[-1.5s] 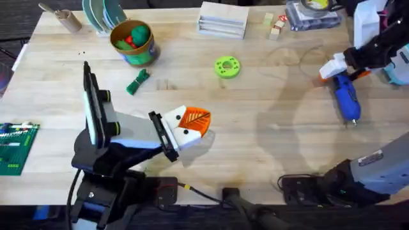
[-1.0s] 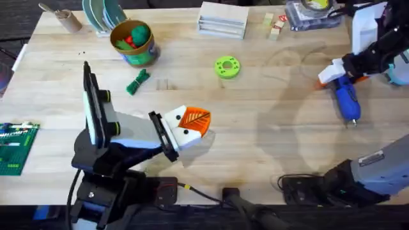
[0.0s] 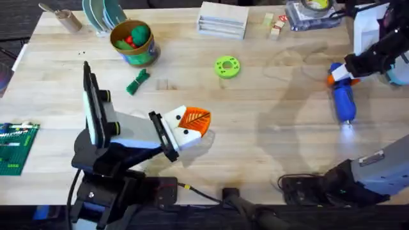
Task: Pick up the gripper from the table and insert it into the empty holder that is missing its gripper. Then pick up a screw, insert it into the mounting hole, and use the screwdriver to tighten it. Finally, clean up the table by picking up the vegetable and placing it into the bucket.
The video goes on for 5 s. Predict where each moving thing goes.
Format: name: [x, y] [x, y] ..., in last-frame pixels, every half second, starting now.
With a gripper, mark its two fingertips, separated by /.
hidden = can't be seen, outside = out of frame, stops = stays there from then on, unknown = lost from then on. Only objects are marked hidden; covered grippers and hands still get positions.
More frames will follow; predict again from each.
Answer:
blue electric screwdriver: [342, 93] [353, 72] [364, 51] [356, 36] [297, 26] [230, 32] [185, 46] [168, 54] [164, 59] [164, 61] [164, 63]
right gripper: [330, 82]/[353, 82] [342, 61]/[365, 63] [355, 40]/[377, 43] [353, 15]/[373, 19] [298, 2]/[316, 3] [224, 8]/[244, 0] [168, 30]/[191, 11] [148, 49]/[170, 24] [146, 61]/[166, 33] [146, 63]/[166, 35] [146, 67]/[166, 38]

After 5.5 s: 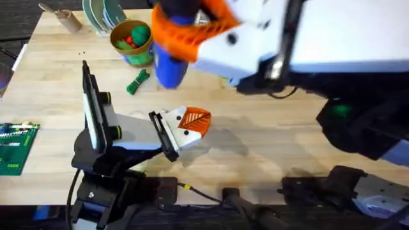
blue electric screwdriver: [175, 33] [224, 29] hidden [265, 51] stops
left gripper: [210, 112]/[212, 115] [210, 112]/[212, 115] [210, 112]/[212, 115] [210, 112]/[212, 115] [205, 105]/[214, 119] [199, 98]/[216, 122] [177, 86]/[205, 112] [129, 66]/[171, 80] [117, 69]/[162, 78] [116, 72]/[153, 79] [120, 73]/[153, 81]
right gripper: [154, 15]/[182, 0] [209, 13]/[228, 0] [257, 46]/[261, 23] [252, 69]/[258, 30] [243, 54]/[261, 22] [234, 40]/[265, 14] [228, 31]/[266, 10] [227, 33]/[265, 11] [227, 38]/[266, 17] stops

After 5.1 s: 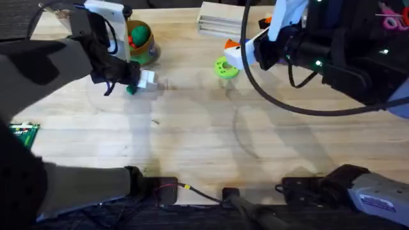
green toy vegetable bundle: [138, 82] [138, 82] [138, 81] [128, 72] hidden hidden hidden [131, 40] hidden hidden hidden
left gripper: [121, 73]/[153, 82] [128, 75]/[155, 84] [134, 75]/[143, 78] [121, 59]/[130, 62] [108, 29]/[116, 32] [106, 13]/[114, 16] [115, 20]/[125, 22] [115, 27]/[132, 31] [101, 25]/[132, 28] [88, 24]/[132, 26] [80, 22]/[132, 25]
right gripper: [228, 40]/[266, 19] [227, 38]/[266, 16] [227, 38]/[266, 16] [227, 38]/[266, 16] [227, 39]/[266, 18] [228, 40]/[266, 19] [228, 40]/[266, 19] [228, 40]/[266, 19] [231, 37]/[271, 15] [234, 34]/[276, 11] [236, 32]/[279, 8]

